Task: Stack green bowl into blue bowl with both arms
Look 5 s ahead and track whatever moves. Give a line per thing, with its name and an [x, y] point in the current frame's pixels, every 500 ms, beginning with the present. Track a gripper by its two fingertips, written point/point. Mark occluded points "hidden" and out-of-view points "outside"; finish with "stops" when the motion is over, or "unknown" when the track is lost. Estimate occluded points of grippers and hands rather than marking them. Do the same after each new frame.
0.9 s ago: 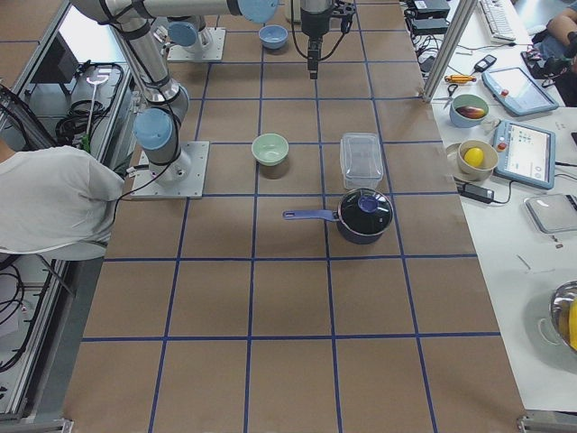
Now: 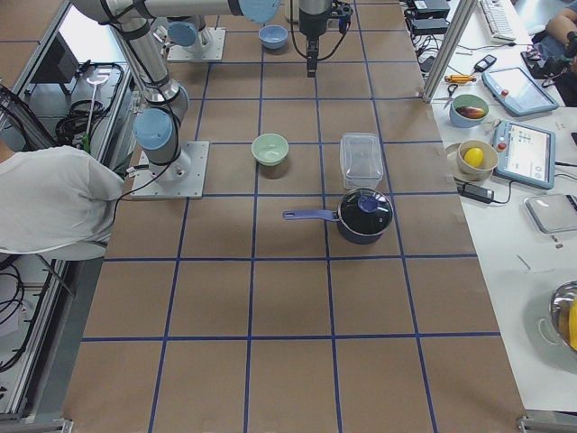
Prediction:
blue bowl: [273, 37] [273, 37] [273, 37] [274, 37] [289, 42] [305, 46] [312, 64] [316, 82] stops
left gripper: outside [288, 33]/[288, 30] [282, 41]/[282, 37] [275, 49]/[275, 45] [292, 52]/[292, 48] [308, 55]/[308, 51] [317, 73]/[316, 69] [322, 84]/[320, 81] [322, 54]/[320, 51] [322, 24]/[321, 21] outside
right gripper: [311, 78]/[311, 73] [311, 78]/[311, 73] [311, 78]/[311, 73] [311, 78]/[311, 73] [310, 79]/[310, 74] [309, 80]/[309, 75] [309, 81]/[309, 77] [305, 90]/[305, 85] [290, 122]/[291, 116] [275, 154]/[276, 148] [268, 167]/[270, 161]

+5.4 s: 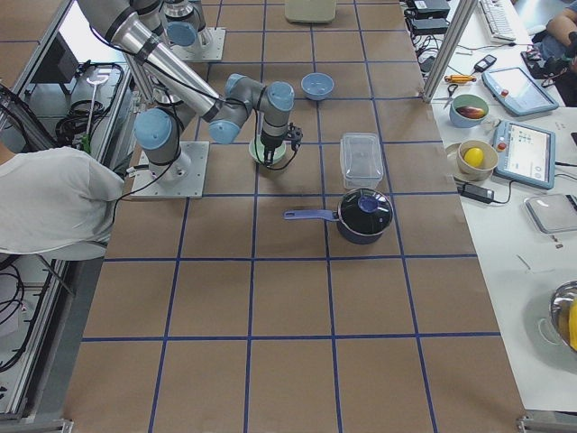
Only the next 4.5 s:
light green bowl: [267, 150] [286, 124] [305, 98] [324, 74] [321, 78] [319, 81] stops
right gripper: [268, 165]/[269, 161] [289, 137]/[290, 132] [311, 109]/[310, 104] [331, 82]/[330, 78] [327, 82]/[327, 77] [323, 81]/[324, 77] [318, 81]/[320, 76] [313, 78]/[314, 73] [307, 75]/[309, 70] [303, 72]/[304, 68]

